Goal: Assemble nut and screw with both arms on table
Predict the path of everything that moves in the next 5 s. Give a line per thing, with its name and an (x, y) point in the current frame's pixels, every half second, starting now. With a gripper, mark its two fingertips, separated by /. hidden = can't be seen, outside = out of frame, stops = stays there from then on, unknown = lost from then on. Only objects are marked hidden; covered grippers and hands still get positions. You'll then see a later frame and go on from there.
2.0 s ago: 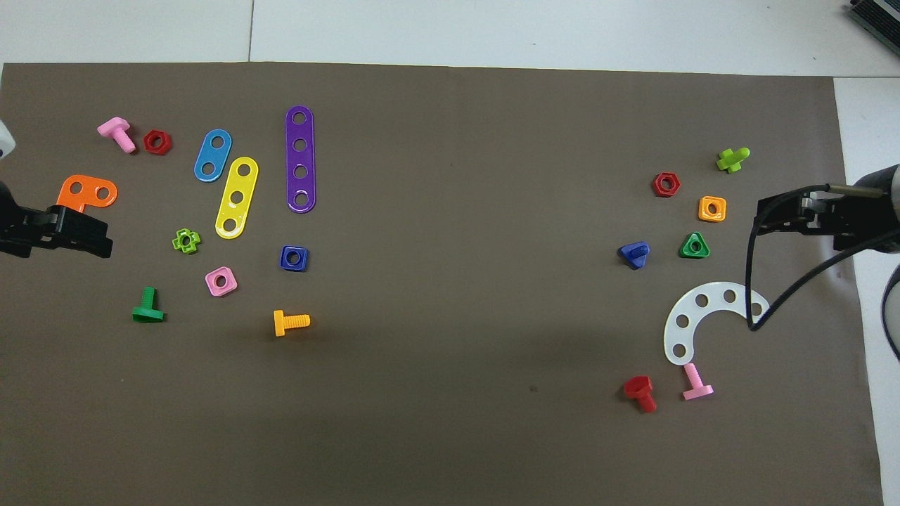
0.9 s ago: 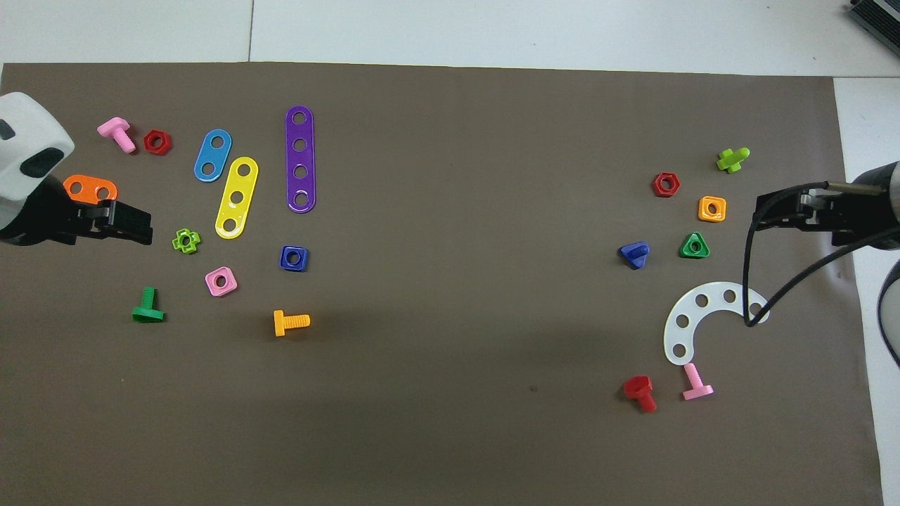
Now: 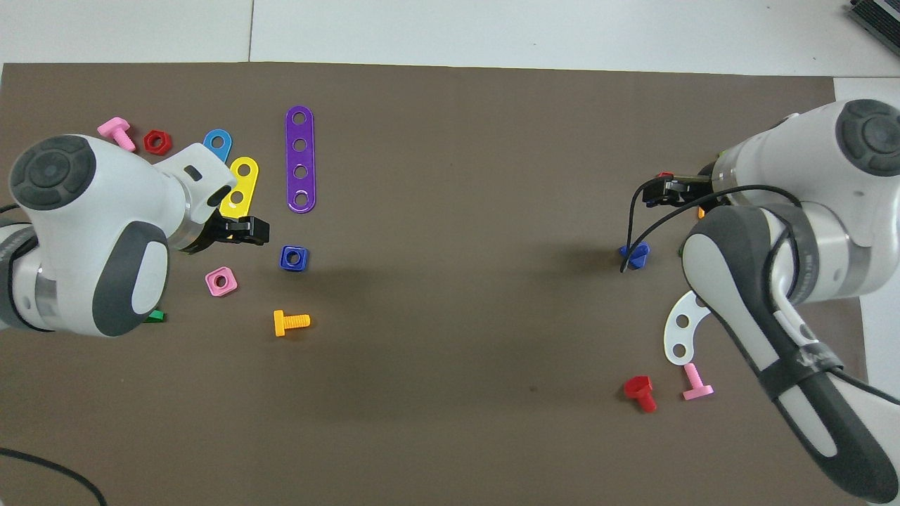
blue square nut: (294, 259) (294, 259) (294, 259) (294, 259) (290, 258) (287, 250) (288, 242) (291, 238) (298, 233) (313, 232) (328, 231)
blue triangular-head screw: (634, 254) (634, 254) (634, 254) (629, 259) (628, 259) (628, 259) (605, 257) (565, 254) hidden hidden hidden
robot's left gripper: (257, 235)/(206, 236) (296, 249)/(251, 247) (314, 254)/(273, 248) (308, 255)/(278, 250) (303, 258)/(280, 255) (299, 239)/(274, 238) (300, 239)/(274, 238) (304, 229)/(278, 230) (313, 225)/(286, 227) (331, 223)/(305, 227) (335, 219)/(309, 223)
robot's right gripper: (707, 206)/(653, 200) (668, 236)/(622, 232) (653, 243)/(617, 240) (634, 245)/(634, 245) (629, 242)/(624, 242) (643, 247)/(621, 248) (638, 252)/(628, 253) (576, 245)/(566, 243) (496, 256)/(486, 253) (474, 275)/(464, 273) (477, 279)/(458, 274)

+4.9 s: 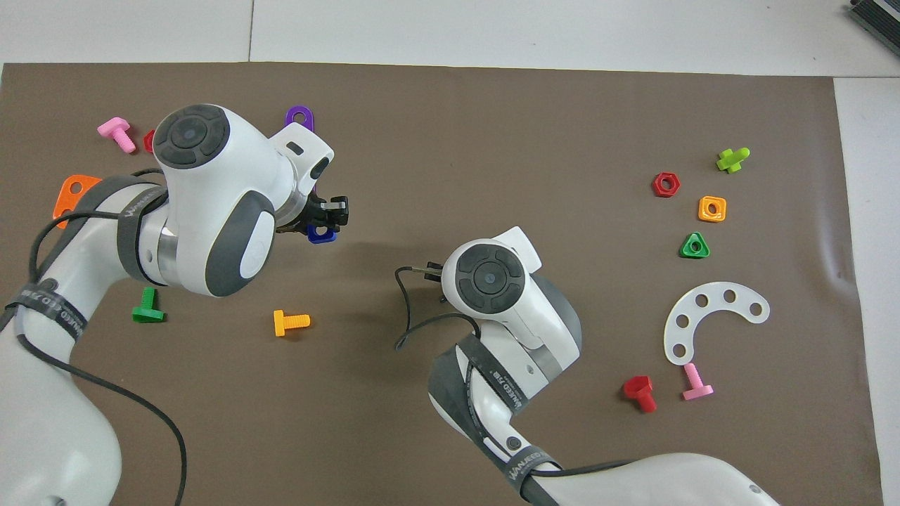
blue square nut: (322, 232) (345, 228) (372, 238) hidden (465, 282) hidden hidden hidden (463, 287) stops
robot's left gripper: (334, 223)/(308, 226) (362, 218)/(336, 223) (428, 242)/(402, 248) (469, 263)/(444, 268) (476, 270)/(452, 276) (478, 274)/(454, 280) (474, 277)/(450, 283) (472, 281)/(448, 287) (480, 277)/(438, 287) (460, 251)/(409, 265) (335, 214)/(272, 223)
robot's right gripper: (472, 280)/(461, 278) (520, 259)/(473, 245) (657, 226)/(600, 206) (807, 203)/(736, 180) (836, 222)/(758, 200) (830, 237)/(752, 219) (823, 244)/(744, 229) stops

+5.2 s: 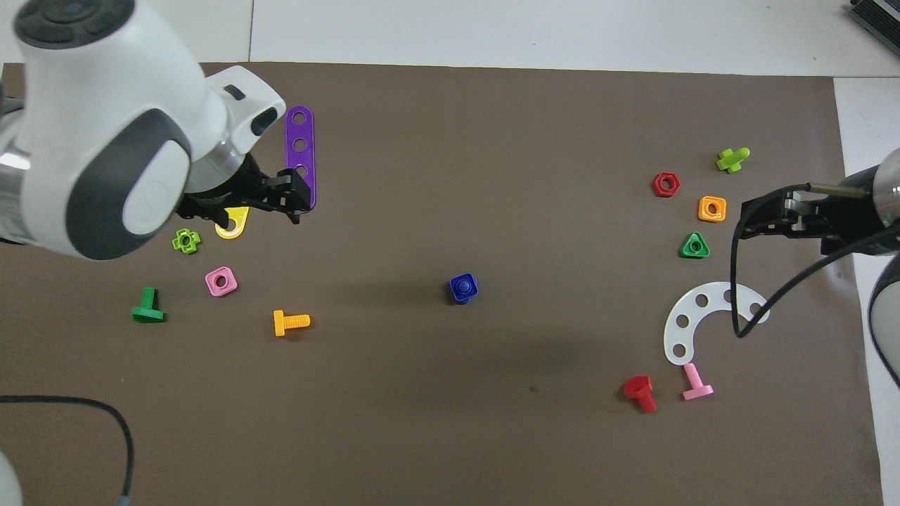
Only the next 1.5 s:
robot's left gripper: (251, 217)/(184, 218) (123, 238)/(47, 236) (110, 215)/(28, 211) (119, 216)/(39, 213)

